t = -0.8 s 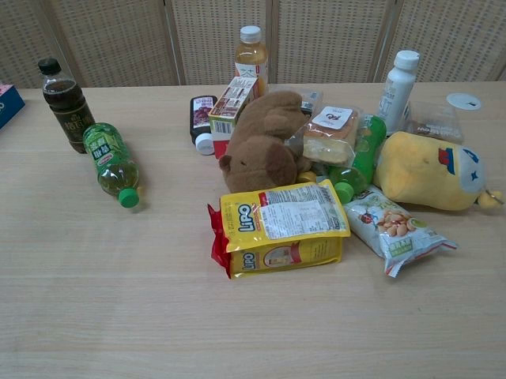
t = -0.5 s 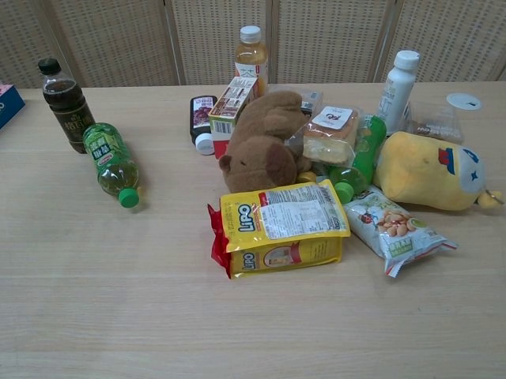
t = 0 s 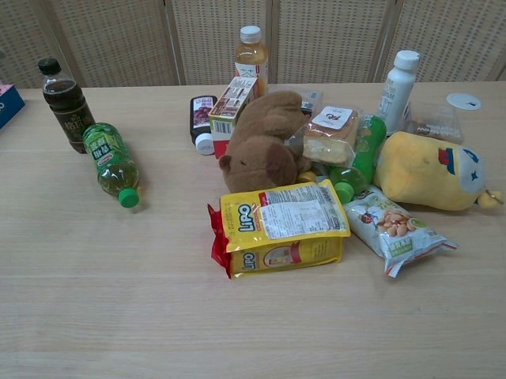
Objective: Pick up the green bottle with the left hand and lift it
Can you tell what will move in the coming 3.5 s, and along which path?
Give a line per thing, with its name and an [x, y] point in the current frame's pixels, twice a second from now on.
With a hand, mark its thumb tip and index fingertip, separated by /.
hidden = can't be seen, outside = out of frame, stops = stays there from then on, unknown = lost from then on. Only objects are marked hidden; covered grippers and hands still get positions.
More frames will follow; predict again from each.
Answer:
green tea bottle with green cap: [111, 162] [111, 162] [111, 162] [128, 157] [122, 159] [115, 152] [126, 127] [96, 41]
left robot hand: outside [9, 182]/[65, 101] [76, 186]/[125, 123] [118, 191]/[160, 138] [131, 190]/[159, 149] [136, 177]/[153, 140] [147, 142]/[156, 114] [119, 38]/[123, 2]

